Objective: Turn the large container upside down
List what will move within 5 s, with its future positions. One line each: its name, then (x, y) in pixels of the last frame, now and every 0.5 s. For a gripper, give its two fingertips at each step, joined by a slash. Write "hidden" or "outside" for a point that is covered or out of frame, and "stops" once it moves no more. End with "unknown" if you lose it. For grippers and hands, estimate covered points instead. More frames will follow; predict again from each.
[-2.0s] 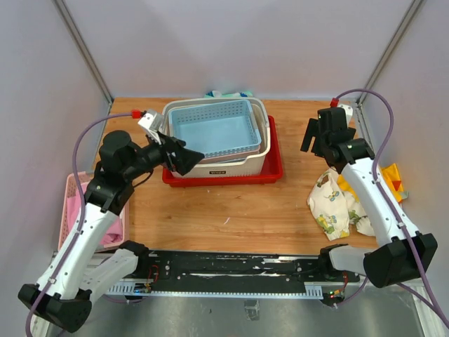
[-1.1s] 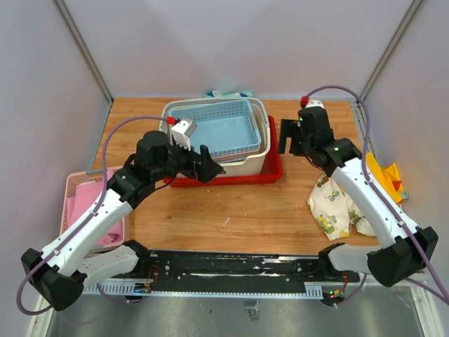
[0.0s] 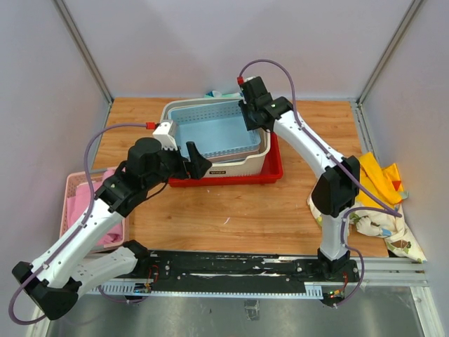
blue perforated basket: (215, 131) (223, 111) (274, 107) (342, 114) (346, 123) (325, 132) (296, 147) (283, 153) (283, 151) (279, 141) (259, 124)
pink perforated basket: (217, 136) (217, 136) (217, 136) (214, 135) (199, 126) (172, 116) (166, 114) stops
large cream basket: (215, 138) (215, 138) (215, 138) (212, 136) (195, 127) (167, 116) (160, 115) stops
red tray: (222, 152) (222, 152) (222, 152) (220, 151) (205, 142) (178, 130) (173, 130) stops
robot's left gripper: (188, 160)/(211, 162) (191, 152)/(214, 153) (205, 137)/(227, 140) (269, 176)/(286, 191) (268, 170)/(285, 178) (225, 149)/(244, 150) (226, 171)/(245, 174) (205, 175)/(226, 177) (193, 182)/(215, 182) (194, 176)/(217, 177) (193, 159)/(216, 161)
robot's right gripper: (249, 125)/(255, 123) (260, 108)/(261, 108) (335, 89)/(337, 90) (395, 138)/(396, 139) (393, 146)/(395, 147) (357, 144)/(359, 145) (320, 142)/(335, 146) (269, 130)/(284, 131) (243, 150)/(254, 150) (246, 135)/(248, 135) (245, 116)/(246, 116)

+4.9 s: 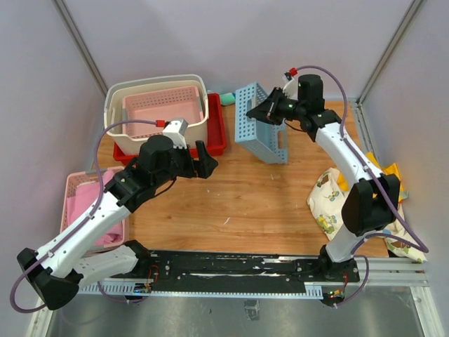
blue perforated basket: (261, 124) (248, 125) (265, 130) (265, 131) (269, 141) (270, 144) (274, 141) (298, 132) (310, 128) (323, 124) (327, 122)
robot's left gripper: (193, 159)/(217, 161) (196, 160)/(220, 163) (208, 163)/(230, 167) (218, 164)/(238, 167) (219, 162)/(239, 166) (193, 163)/(216, 163) (180, 174)/(202, 171) (189, 170)/(211, 168) (191, 168)/(213, 168) (192, 167)/(215, 167) (188, 114)/(215, 113)
robot's right gripper: (247, 115)/(248, 115) (251, 108)/(251, 110) (292, 122)/(290, 130) (319, 128)/(332, 140) (328, 131)/(345, 141) (246, 155)/(263, 153) (217, 162)/(227, 160) (261, 137)/(273, 136) (259, 150)/(269, 149) (285, 134)/(297, 135) (277, 134)/(295, 135)

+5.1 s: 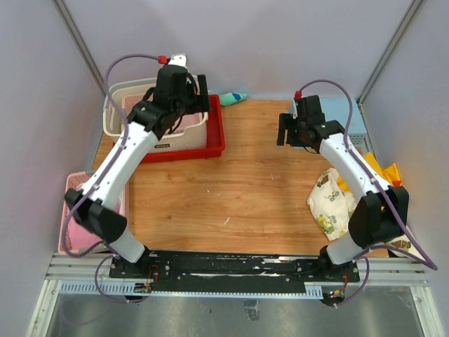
pink perforated basket: (161, 114) (161, 114) (161, 114) (161, 114) (151, 93) (137, 56) (240, 85) (286, 140) (281, 174) (268, 186) (261, 188)
robot's left gripper: (182, 103)/(208, 100) (180, 105)/(196, 102) (188, 109)/(202, 107) (192, 112)/(201, 110) (195, 107)/(197, 107) (174, 62)/(177, 62) (245, 97)/(247, 97) (275, 141)/(275, 141) (264, 163)/(263, 161) (239, 179)/(235, 165) (227, 180)/(237, 170)
robot's right gripper: (279, 141)/(297, 142) (285, 154)/(304, 154) (285, 157)/(304, 157) (285, 159)/(303, 159) (285, 159)/(303, 159) (284, 159)/(301, 160) (325, 145)/(345, 151) (364, 147)/(388, 158) (355, 146)/(378, 156) (345, 147)/(366, 156) (310, 175)/(328, 181)

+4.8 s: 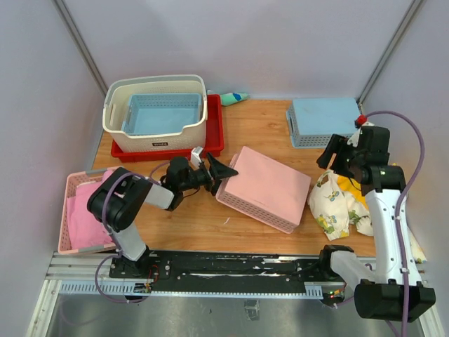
pink perforated basket: (263, 190) (258, 186) (261, 190) (269, 185) (282, 173) (274, 156) (266, 130) (265, 119) stops
robot's left gripper: (232, 185)/(237, 172) (216, 173)/(232, 166) (206, 174)/(227, 173) (228, 199)/(248, 200) (257, 167)/(276, 169) (249, 133)/(270, 136) (234, 126)/(256, 131) (210, 125)/(234, 127) (177, 112)/(203, 110) (174, 110)/(195, 107) (185, 124)/(202, 123)
robot's right gripper: (319, 160)/(338, 166) (298, 193)/(315, 200) (295, 196)/(310, 203) (291, 201)/(304, 210) (287, 203)/(298, 212) (271, 180)/(280, 191) (257, 142)/(261, 154) (257, 130)/(260, 143) (287, 141)/(297, 153) (304, 163)/(318, 174) (302, 167)/(316, 177)

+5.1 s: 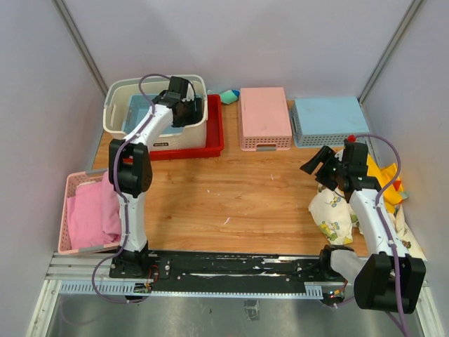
blue perforated basket: (162, 118) (157, 110) (168, 79) (215, 70) (259, 144) (252, 169) (251, 191) (253, 202) (248, 200) (246, 203) (250, 187)
robot's left gripper: (188, 126)/(202, 124) (192, 115)/(194, 115) (186, 81)/(188, 81) (232, 92)/(233, 93) (249, 156)/(249, 156) (237, 169)/(236, 168) (227, 185)/(225, 182) (224, 208)/(223, 194) (210, 200)/(225, 190) (205, 188)/(223, 183) (212, 166)/(231, 169)
robot's right gripper: (302, 167)/(316, 178) (302, 168)/(315, 178) (301, 168)/(314, 178) (329, 150)/(345, 162) (365, 155)/(384, 175) (352, 156)/(370, 174) (329, 162)/(347, 174) (321, 167)/(338, 179) (307, 179)/(324, 189) (304, 180)/(322, 190) (303, 181)/(320, 190)

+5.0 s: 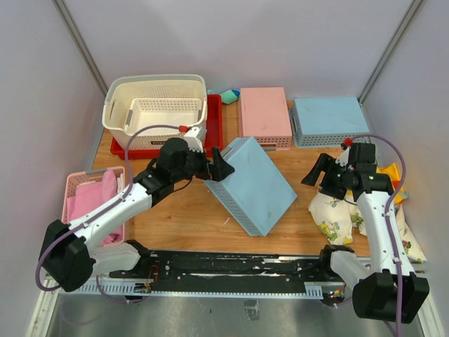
blue perforated basket: (250, 186) (271, 187) (273, 189) (270, 194) (269, 192) (277, 191) (292, 189) (298, 192) (302, 190) (313, 186) (313, 185)
robot's left gripper: (214, 165)/(233, 169) (241, 159)/(256, 164) (255, 155)/(263, 160) (248, 141)/(265, 147) (225, 155)/(246, 158) (230, 186)/(249, 186) (270, 177)/(287, 181) (268, 176)/(286, 179) (279, 182)/(295, 186) (295, 168)/(310, 172) (265, 125)/(285, 133)
robot's right gripper: (303, 181)/(321, 190) (304, 177)/(322, 186) (296, 170)/(312, 173) (296, 170)/(312, 174) (301, 178)/(318, 184) (300, 178)/(317, 186) (319, 181)/(337, 194) (323, 182)/(341, 196) (314, 191)/(333, 203) (320, 187)/(339, 201) (297, 175)/(314, 181)

